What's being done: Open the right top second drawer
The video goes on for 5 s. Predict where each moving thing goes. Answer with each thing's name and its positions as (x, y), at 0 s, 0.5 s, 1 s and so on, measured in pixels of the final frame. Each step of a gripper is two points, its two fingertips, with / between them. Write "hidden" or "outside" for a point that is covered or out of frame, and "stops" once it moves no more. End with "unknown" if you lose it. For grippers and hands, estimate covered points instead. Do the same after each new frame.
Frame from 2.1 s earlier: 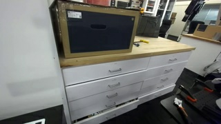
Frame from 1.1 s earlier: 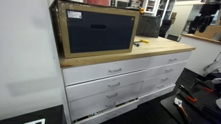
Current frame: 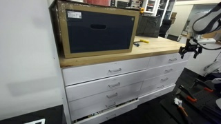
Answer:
gripper: (194, 58)/(182, 58) (197, 63)/(185, 63) (203, 69)/(190, 68) (200, 75)/(188, 73) (190, 73)/(179, 72) (184, 71)/(175, 70) (183, 73)/(173, 72) (183, 73)/(173, 72) (183, 73)/(173, 72) (183, 74)/(174, 72) (184, 77)/(175, 73)

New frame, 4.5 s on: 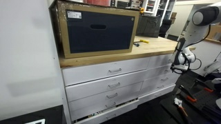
gripper: (183, 74)/(174, 72) (184, 77)/(175, 73) (182, 73)/(173, 70) (180, 73)/(173, 69) (180, 73)/(174, 68) (179, 75)/(172, 70) (178, 75)/(172, 70) (178, 75)/(172, 70) (179, 75)/(172, 71) (181, 76)/(174, 71) (187, 79)/(179, 74)

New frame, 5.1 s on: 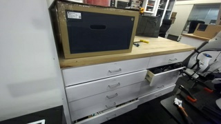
gripper: (188, 80)/(181, 75) (188, 65)/(181, 60) (185, 64)/(179, 59) (184, 67)/(177, 62) (183, 68)/(176, 63) (182, 68)/(176, 63) (190, 67)/(183, 61) (190, 70)/(183, 64) (183, 71)/(177, 65) (184, 72)/(178, 67) (190, 74)/(182, 70)

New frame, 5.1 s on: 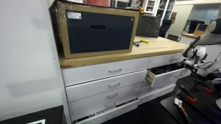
white drawer with metal handle: (170, 74) (172, 75) (174, 77) stops
gripper: (191, 75)/(183, 71) (202, 80)/(192, 76) (204, 77)/(194, 73) (196, 63)/(187, 60) (204, 53)/(194, 49) (199, 52)/(190, 50) (199, 50)/(191, 49) (201, 50)/(192, 49) (194, 52)/(186, 50) (183, 46)/(175, 44) (180, 38)/(173, 36)

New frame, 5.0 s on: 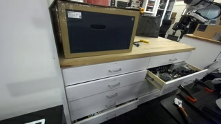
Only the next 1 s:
gripper: (180, 38)/(173, 36) (175, 35)/(168, 32) (182, 29)/(174, 26)

